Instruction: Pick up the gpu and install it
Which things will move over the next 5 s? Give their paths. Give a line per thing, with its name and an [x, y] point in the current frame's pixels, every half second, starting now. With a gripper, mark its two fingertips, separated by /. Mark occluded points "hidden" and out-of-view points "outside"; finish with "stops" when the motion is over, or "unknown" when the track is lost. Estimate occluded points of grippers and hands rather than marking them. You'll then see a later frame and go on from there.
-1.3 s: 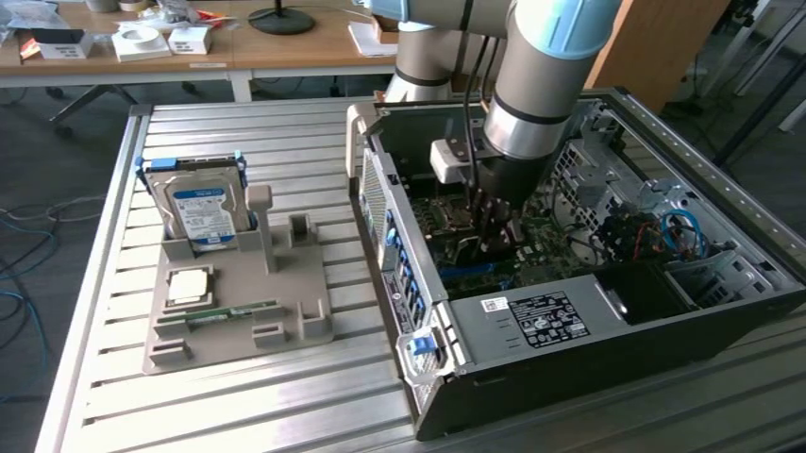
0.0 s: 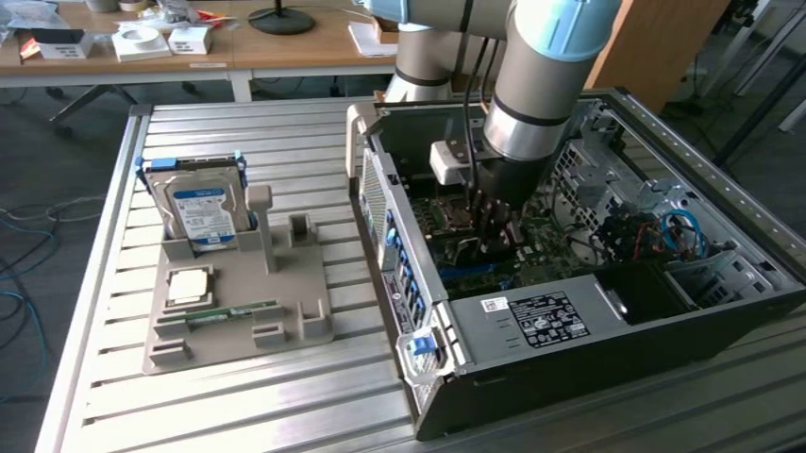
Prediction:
gripper: [476, 247]/[481, 256] [476, 247]/[481, 257] [476, 248]/[481, 257] [475, 248]/[480, 258] [475, 248]/[480, 258] [475, 248]/[480, 258] [474, 246]/[481, 260] [475, 245]/[482, 259] [476, 241]/[483, 255] [478, 235]/[486, 250] [481, 229]/[488, 243]

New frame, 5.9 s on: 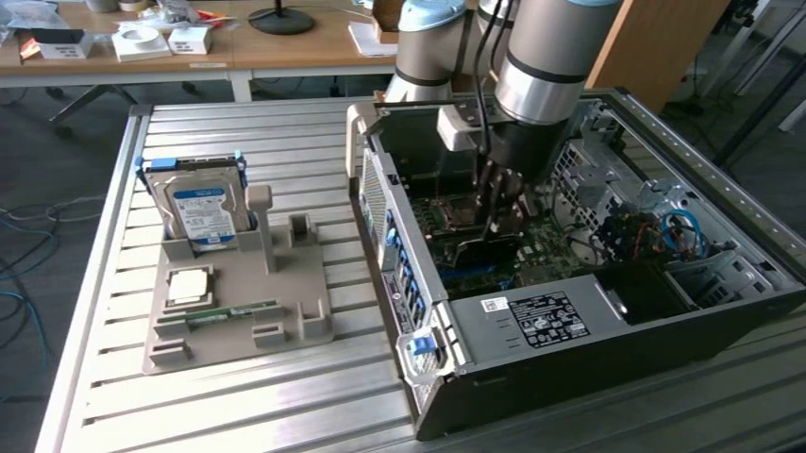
gripper: [483, 223]/[490, 237] [484, 218]/[492, 233] [485, 215]/[493, 230] [487, 210]/[495, 225] [487, 210]/[495, 224] [487, 210]/[495, 224] [487, 210]/[495, 224] [487, 210]/[495, 224] [487, 210]/[495, 224] [488, 212]/[494, 222] [491, 217]/[491, 217]

